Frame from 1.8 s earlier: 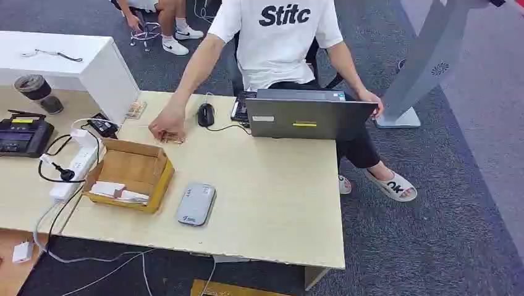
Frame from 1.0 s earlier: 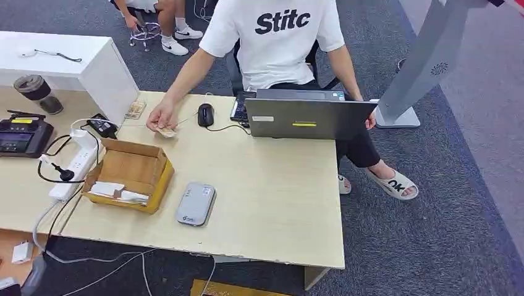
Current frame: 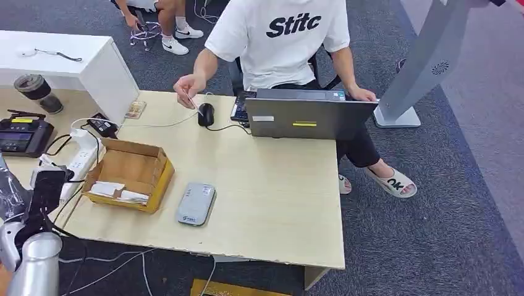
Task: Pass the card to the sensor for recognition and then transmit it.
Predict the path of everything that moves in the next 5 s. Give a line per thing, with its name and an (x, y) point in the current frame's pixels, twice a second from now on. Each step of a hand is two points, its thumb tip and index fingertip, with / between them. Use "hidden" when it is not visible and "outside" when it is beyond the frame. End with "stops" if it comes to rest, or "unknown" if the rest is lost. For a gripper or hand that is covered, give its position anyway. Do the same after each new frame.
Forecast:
yellow patterned card: (194, 105) (151, 114) (144, 114) (139, 126) (132, 131) (131, 128) (145, 135) (187, 162) (203, 179) (193, 184) (191, 187)
robot hand: (47, 162)/(3, 131) (100, 154)/(68, 101) (120, 143)/(92, 94) (130, 144)/(106, 92) (130, 142)/(120, 107) (127, 133)/(124, 122) (140, 139)/(138, 131) (182, 164)/(183, 156) (198, 181)/(201, 173) (189, 186)/(192, 177) (187, 189)/(190, 180)
human hand on the left: (189, 96)/(187, 101) (155, 103)/(150, 101) (155, 105)/(149, 104) (151, 117)/(144, 115) (146, 124)/(140, 122) (148, 126)/(140, 122) (200, 98)/(193, 103) (207, 99)/(200, 104) (200, 103)/(194, 107) (194, 105)/(189, 110) (193, 105)/(189, 110)
human hand on the right: (364, 101)/(373, 103) (347, 92)/(350, 99) (346, 92)/(350, 99) (346, 92)/(350, 99) (346, 92)/(350, 99) (346, 92)/(350, 99) (348, 97)/(357, 101) (349, 93)/(361, 100) stops

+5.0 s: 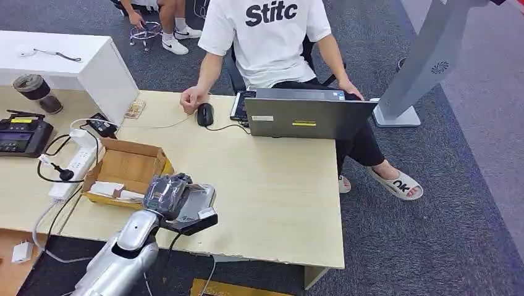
yellow patterned card: (191, 187) (189, 187) (165, 156) (150, 134) (134, 92) (243, 64) (273, 62) (274, 57) (275, 51) (277, 50) (275, 63)
robot hand: (187, 189)/(190, 180) (185, 188)/(188, 180) (162, 158)/(163, 150) (147, 137)/(147, 129) (130, 97)/(127, 85) (116, 109)/(84, 63) (88, 152)/(71, 90) (79, 191)/(76, 129) (75, 228)/(82, 169) (72, 252)/(84, 195) (77, 233)/(73, 178)
human hand on the left: (193, 105)/(189, 110) (193, 104)/(188, 110) (177, 99)/(173, 104) (154, 121)/(154, 130) (139, 89)/(137, 101) (238, 62)/(234, 69) (267, 61)/(264, 67) (269, 55)/(268, 61) (271, 47)/(270, 53) (273, 46)/(273, 52) (271, 64)/(269, 70)
human hand on the right: (349, 92)/(363, 101) (349, 92)/(363, 101) (347, 93)/(361, 101) (346, 93)/(360, 101) (346, 93)/(359, 101) (294, 56)/(295, 70) (280, 54)/(280, 62) (279, 53)/(280, 59) (279, 48)/(279, 54) (280, 47)/(279, 53) (281, 58)/(281, 64)

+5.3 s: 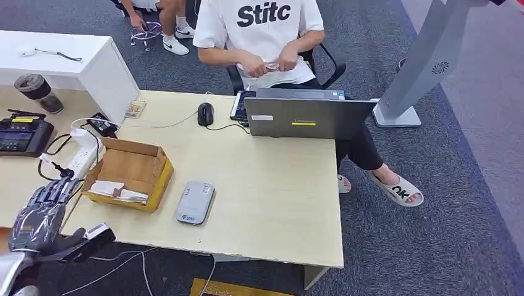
yellow patterned card: (271, 66) (266, 29) (264, 25) (262, 20) (263, 21) (264, 25) (266, 28) (269, 35) (273, 42) (295, 61) (310, 66)
small tan card: (131, 200) (131, 200) (131, 200) (131, 200) (131, 198) (130, 197) (130, 196) (120, 182) (107, 165) (98, 146) (72, 97)
robot hand: (84, 230)/(75, 179) (98, 216)/(87, 168) (113, 214)/(105, 166) (128, 211)/(123, 164) (129, 208)/(126, 170) (127, 204)/(125, 179) (124, 200)/(125, 187) (115, 185)/(115, 175) (104, 168)/(104, 157) (94, 150)/(95, 140) (67, 103)/(66, 92)
human hand on the left: (265, 66)/(263, 72) (264, 30)/(264, 26) (262, 28)/(260, 23) (261, 25)/(256, 20) (261, 26)/(257, 22) (262, 28)/(260, 24) (263, 31)/(262, 27) (267, 36)/(265, 35) (270, 43)/(269, 46) (171, 81)/(159, 84) (91, 82)/(89, 90)
human hand on the right: (278, 63)/(280, 70) (269, 31)/(268, 26) (268, 26)/(267, 20) (267, 21)/(265, 14) (268, 23)/(266, 16) (268, 26)/(267, 20) (269, 29)/(268, 24) (271, 35)/(272, 33) (272, 41)/(276, 44) (296, 57)/(291, 64) (309, 62)/(303, 67)

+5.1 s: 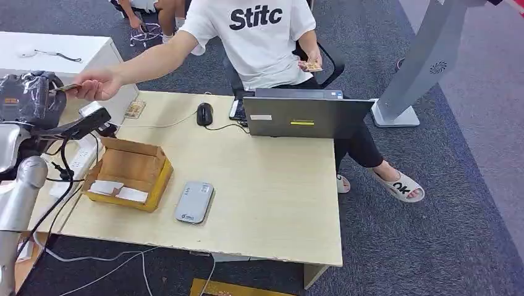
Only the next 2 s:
yellow patterned card: (313, 67) (306, 71) (291, 80) (285, 82) (277, 85)
small tan card: (67, 87) (94, 80) (177, 91) stops
robot hand: (61, 93)/(60, 83) (67, 108)/(46, 69) (61, 159)/(17, 110) (26, 244)/(2, 229) outside
human hand on the left: (75, 83)/(75, 92) (99, 77)/(95, 87) (170, 94)/(166, 100) stops
human hand on the right: (312, 63)/(305, 68) (308, 68)/(304, 73) (293, 76)/(286, 80) (288, 78)/(281, 81) (281, 80)/(274, 83)

